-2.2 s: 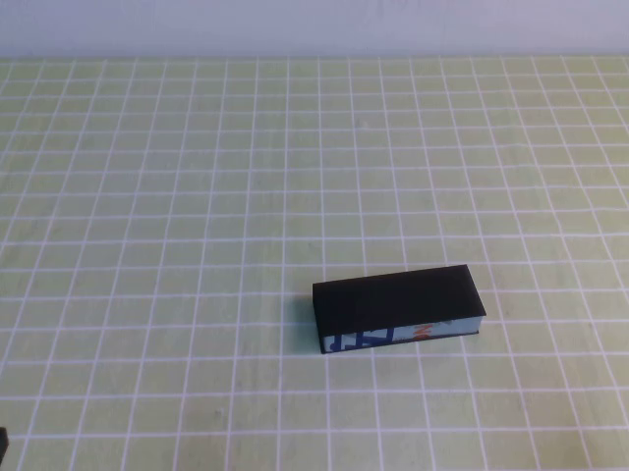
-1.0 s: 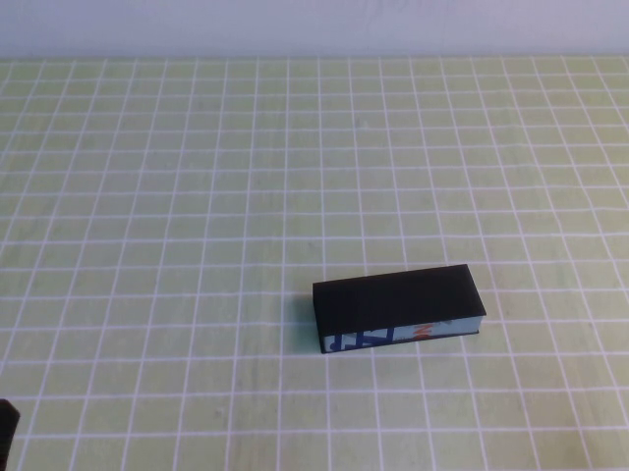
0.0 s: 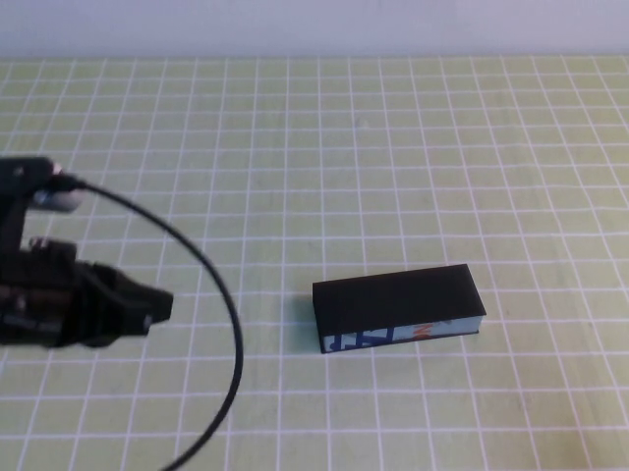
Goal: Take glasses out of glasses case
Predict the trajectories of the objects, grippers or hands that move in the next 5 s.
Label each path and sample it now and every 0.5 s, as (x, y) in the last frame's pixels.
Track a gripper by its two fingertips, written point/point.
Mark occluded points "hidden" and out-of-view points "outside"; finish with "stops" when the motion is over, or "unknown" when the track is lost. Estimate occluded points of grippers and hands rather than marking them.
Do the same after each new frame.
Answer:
black glasses case with blue patterned side: (397, 308) (397, 308) (397, 308) (397, 308) (397, 308) (397, 308) (397, 308) (397, 308) (395, 305) (391, 297) (389, 292)
robot's left gripper: (160, 309)/(160, 309) (306, 188)/(306, 188) (372, 196)/(372, 196) (371, 230)/(371, 231) (369, 250)/(369, 250) (369, 262)/(369, 262) (370, 265)/(371, 265) (372, 268)/(372, 268) stops
robot's right gripper: outside outside outside outside outside (572, 290)/(572, 290) (430, 310)/(430, 309) (405, 324)/(408, 290) (412, 322)/(412, 287) (410, 313)/(409, 279) (410, 303)/(409, 289)

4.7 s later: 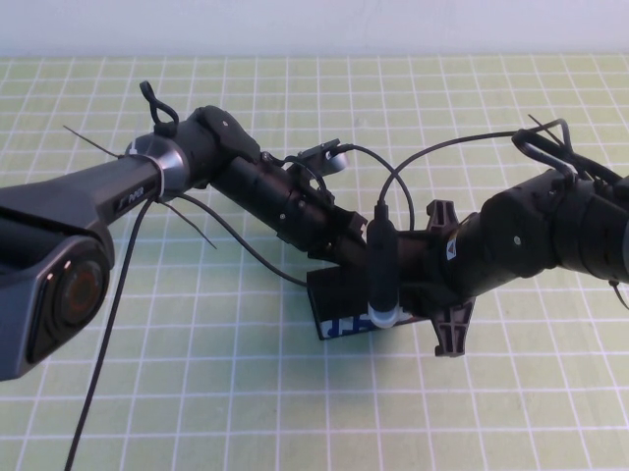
black glasses case with blue patterned side: (389, 293) (388, 291) (384, 287) (381, 276) (380, 276) (380, 276) (379, 276) stops
robot's left gripper: (373, 271)/(373, 271) (373, 271)/(373, 271) (369, 269)/(369, 269) (337, 199)/(337, 199) (302, 219)/(302, 219) (319, 290)/(319, 290) (329, 278)/(329, 278) (327, 285)/(327, 285) (333, 266)/(333, 266) (332, 268)/(332, 268) (326, 264)/(326, 264)
robot's right gripper: (409, 307)/(409, 284) (409, 300)/(409, 291) (403, 273)/(403, 271) (395, 258)/(395, 256) (394, 258)/(394, 256) (392, 257)/(393, 256) (389, 257)/(390, 256) (389, 257)/(389, 256) (389, 256)/(389, 255) (388, 256)/(388, 254) (385, 256)/(387, 250)

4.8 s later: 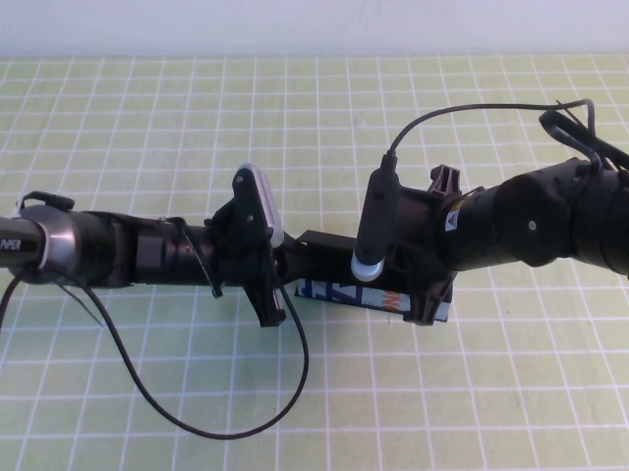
black glasses case with blue patterned side: (375, 275) (376, 267) (378, 258) (379, 249) (380, 243) stops
robot's right gripper: (387, 256)/(387, 255) (379, 235)/(390, 210) (392, 215)/(404, 194) (390, 198)/(406, 178) (365, 207)/(377, 193) (384, 220)/(384, 220) (386, 192)/(386, 192) (389, 206)/(389, 206) (372, 220)/(374, 217) (385, 264)/(393, 247) (378, 260)/(385, 240)

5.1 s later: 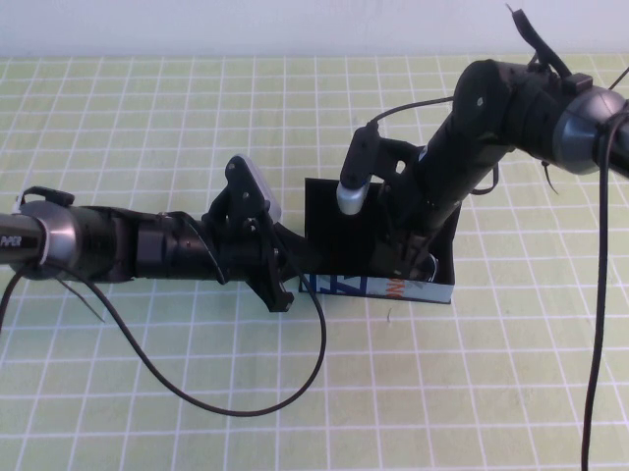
black-framed glasses: (380, 264) (379, 262) (379, 259) (377, 241) (376, 219) (405, 188) (523, 158) (527, 253) (511, 272) (507, 276) (507, 276)
robot's left gripper: (329, 258)/(329, 258) (325, 253)/(325, 253) (265, 228)/(265, 228) (269, 229)/(269, 229) (271, 229)/(271, 229) (269, 209)/(269, 209) (257, 178)/(257, 178) (250, 186)/(250, 186) (246, 191)/(246, 191) (197, 81)/(197, 81) (12, 134)/(12, 134)
robot's right gripper: (375, 264)/(381, 243) (379, 264)/(383, 242) (378, 266)/(382, 245) (375, 259)/(377, 251) (375, 249)/(376, 248) (369, 179)/(370, 177) (543, 150)/(545, 149) (516, 244)/(518, 245) (494, 257)/(518, 263) (570, 233)/(577, 234) outside

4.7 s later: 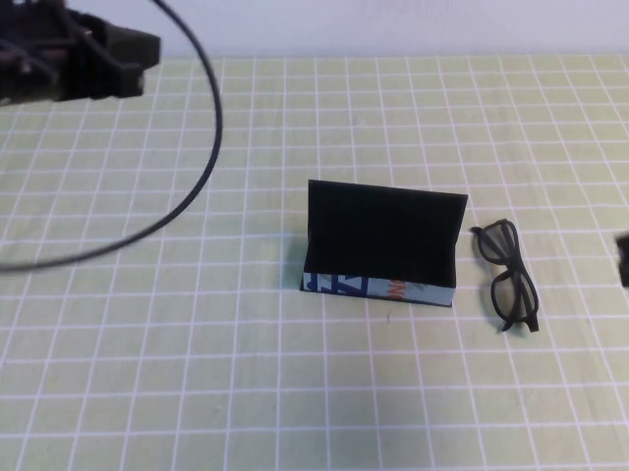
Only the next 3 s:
robot's left gripper: (149, 45)/(149, 45) outside outside outside outside outside outside
robot's right gripper: (627, 272)/outside outside outside outside outside outside outside

